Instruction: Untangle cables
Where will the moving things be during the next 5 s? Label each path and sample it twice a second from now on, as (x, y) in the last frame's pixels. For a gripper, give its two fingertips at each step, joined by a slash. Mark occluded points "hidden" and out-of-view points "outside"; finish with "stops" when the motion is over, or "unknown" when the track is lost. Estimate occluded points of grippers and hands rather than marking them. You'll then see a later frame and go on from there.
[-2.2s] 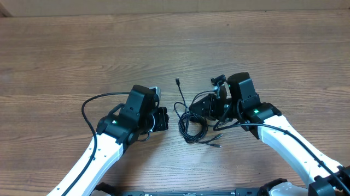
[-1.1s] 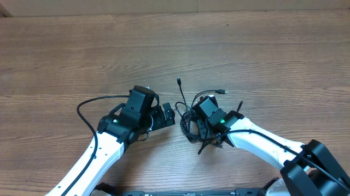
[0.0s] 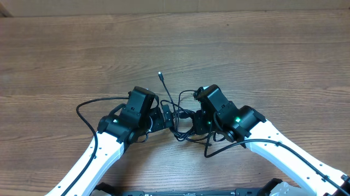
tangled black cable bundle: (183, 119) (177, 117) (174, 116) (171, 115) (171, 114) (171, 114) (170, 114) (173, 111) (176, 107) (172, 120) (167, 138)
robot's left gripper: (148, 124)/(171, 116) (163, 128)/(172, 124) (166, 126)/(166, 126) (163, 124)/(164, 124) (163, 124)/(163, 124) (162, 124)/(163, 124) (162, 124)/(163, 124) (162, 124)/(162, 124) (167, 117)/(168, 116) (170, 122)/(175, 121) (147, 132)/(171, 122)
robot's right gripper: (196, 120)/(196, 120) (186, 118)/(186, 118) (184, 120)/(184, 120) (181, 113)/(181, 113) (184, 107)/(193, 107) (179, 116)/(186, 114) (176, 118)/(176, 118) (177, 126)/(177, 126) (206, 115)/(206, 115) (203, 117)/(214, 118) (204, 120)/(217, 122)

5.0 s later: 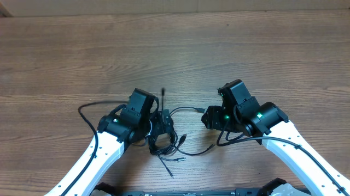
tangled black cable bundle: (167, 138) (167, 138) (167, 138) (166, 136) (160, 124) (157, 117) (157, 117) (157, 121) (165, 125) (173, 129) (189, 122)
robot's left gripper: (147, 132)/(171, 122) (159, 155)/(171, 138) (165, 158)/(171, 138) (157, 152)/(157, 151) (139, 116)/(150, 112) (137, 130)/(159, 114) (144, 144)/(153, 120) (147, 130)/(148, 129) (152, 131)/(152, 130) (159, 124)/(159, 124) (180, 115)/(180, 115)
robot's right gripper: (204, 120)/(217, 122) (221, 118)/(234, 122) (226, 123)/(238, 125) (225, 122)/(238, 124) (225, 123)/(238, 125) (224, 122)/(238, 124) (223, 121)/(239, 123) (223, 120)/(238, 122) (220, 121)/(238, 124) (207, 114)/(221, 114) (201, 119)/(210, 117)

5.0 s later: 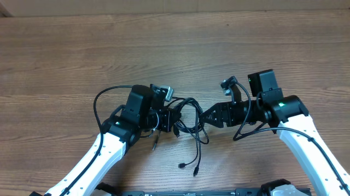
tangled black cable bundle: (189, 122) (190, 123) (194, 125) (194, 128) (193, 129) (193, 130) (193, 130) (193, 131) (193, 130) (193, 126) (189, 117)
robot's left gripper: (180, 115)/(180, 115) (181, 117)/(181, 117) (166, 92)/(179, 92) (173, 101)/(186, 108) (173, 102)/(189, 111) (170, 102)/(184, 109) (176, 107)/(187, 113) (182, 108)/(191, 114) (188, 112)/(190, 113) (192, 110)/(192, 110) (175, 108)/(175, 108)
robot's right gripper: (201, 119)/(210, 117) (198, 123)/(199, 123) (203, 122)/(203, 122) (202, 126)/(203, 126) (200, 128)/(200, 128) (200, 129)/(200, 129) (199, 129)/(200, 129) (199, 129)/(200, 129) (199, 129)/(200, 130) (199, 129)/(200, 129) (196, 128)/(200, 128)

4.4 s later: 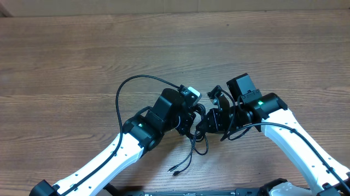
tangled black cable bundle: (194, 128) (190, 119) (186, 109) (184, 103) (185, 105) (186, 106) (184, 111) (179, 120) (176, 127) (179, 128) (180, 129)
robot's left gripper: (192, 109)/(192, 109) (179, 110)/(180, 110) (165, 108)/(166, 108) (158, 91)/(180, 97) (169, 85)/(184, 89) (178, 92)/(186, 95) (171, 106)/(171, 106) (161, 108)/(162, 108) (166, 113)/(166, 113) (170, 115)/(171, 115) (171, 110)/(172, 111)
robot's right gripper: (199, 129)/(199, 129) (197, 126)/(198, 126) (197, 127)/(206, 126) (199, 120)/(212, 119) (199, 122)/(215, 122) (199, 122)/(215, 122) (200, 124)/(216, 125) (189, 121)/(200, 118) (180, 120)/(190, 115) (184, 113)/(186, 112) (184, 117)/(184, 117)

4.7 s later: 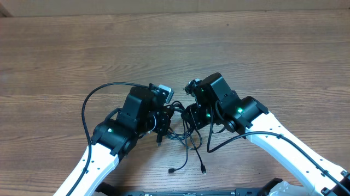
tangled black cable bundle: (180, 128) (180, 130) (180, 131) (180, 132) (180, 132) (180, 132) (182, 134) (185, 136) (188, 136) (185, 131) (176, 124)
robot's left gripper: (171, 111)/(172, 112) (169, 112)/(170, 112) (168, 111)/(169, 111) (140, 97)/(164, 93) (162, 95)/(177, 105) (163, 101)/(177, 112) (162, 104)/(175, 113) (165, 112)/(177, 123) (173, 119)/(179, 126) (177, 116)/(177, 116) (157, 103)/(157, 103)
robot's right gripper: (183, 116)/(188, 114) (183, 119)/(184, 119) (189, 120)/(189, 120) (190, 124)/(191, 124) (190, 124)/(191, 124) (190, 124)/(191, 124) (191, 124)/(191, 124) (190, 125)/(190, 125) (190, 124)/(190, 124) (190, 123)/(190, 123) (193, 130)/(193, 130)

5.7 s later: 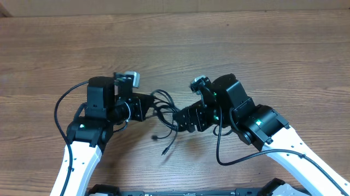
tangled black cable bundle: (167, 116) (174, 118) (173, 110) (173, 109) (175, 115) (175, 117) (175, 117) (172, 119) (173, 122) (165, 109) (162, 93)
robot's left gripper: (154, 99)/(154, 99) (161, 101)/(161, 101) (156, 79)/(156, 79) (155, 97)/(155, 97) (167, 98)/(167, 98) (170, 102)/(171, 102) (171, 102)/(171, 103) (171, 102)/(171, 102) (169, 99)/(169, 99) (141, 95)/(141, 95) (159, 83)/(159, 83)
robot's right gripper: (176, 116)/(192, 107) (180, 117)/(185, 114) (190, 130)/(192, 130) (180, 121)/(189, 117) (174, 118)/(184, 110) (179, 114)/(189, 107) (181, 113)/(190, 106) (183, 113)/(183, 113) (185, 121)/(185, 121) (203, 124)/(203, 124) (203, 124)/(214, 113)

